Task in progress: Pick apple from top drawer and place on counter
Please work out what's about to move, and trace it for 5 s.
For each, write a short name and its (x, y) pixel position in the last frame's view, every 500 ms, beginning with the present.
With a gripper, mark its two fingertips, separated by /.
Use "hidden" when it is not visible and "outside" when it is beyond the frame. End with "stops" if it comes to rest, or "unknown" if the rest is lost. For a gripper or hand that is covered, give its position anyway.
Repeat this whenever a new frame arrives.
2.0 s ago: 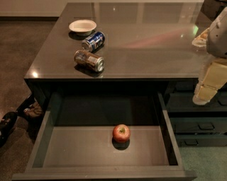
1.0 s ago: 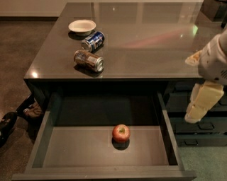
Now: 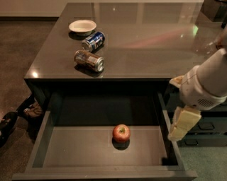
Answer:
robot gripper: (172, 139)/(171, 82) (154, 154)/(155, 99) (139, 162)/(144, 109) (135, 159)/(141, 108) (130, 157)/(136, 110) (124, 157)/(129, 112) (117, 157)/(123, 114) (115, 155)/(120, 117) (113, 153)/(117, 119) (113, 146)/(115, 125) (113, 147)/(115, 127)

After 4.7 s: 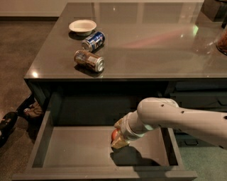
red apple: (120, 136) (120, 137) (121, 131) (121, 122) (122, 113) (122, 108) (125, 94) (127, 83) (130, 78) (133, 70) (134, 64)
robot gripper: (113, 146)/(115, 126) (113, 147)/(115, 127) (113, 141)/(115, 121) (113, 131)/(115, 111) (113, 121)/(116, 102) (113, 116)/(116, 97) (115, 102)/(118, 82) (117, 91)/(120, 70) (120, 85)/(123, 65) (123, 77)/(126, 58) (124, 71)/(126, 52)

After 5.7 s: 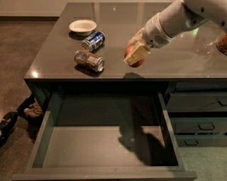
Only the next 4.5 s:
red apple: (135, 57) (132, 63) (128, 70) (129, 70) (130, 67) (132, 64) (132, 64) (132, 63) stops
robot gripper: (125, 62)/(128, 45) (123, 68)/(125, 53) (120, 76)/(121, 60) (120, 76)/(122, 60) (121, 72)/(123, 57) (123, 69)/(125, 54) (123, 69)/(126, 54) (124, 68)/(126, 53) (125, 72)/(130, 47) (127, 77)/(133, 42)

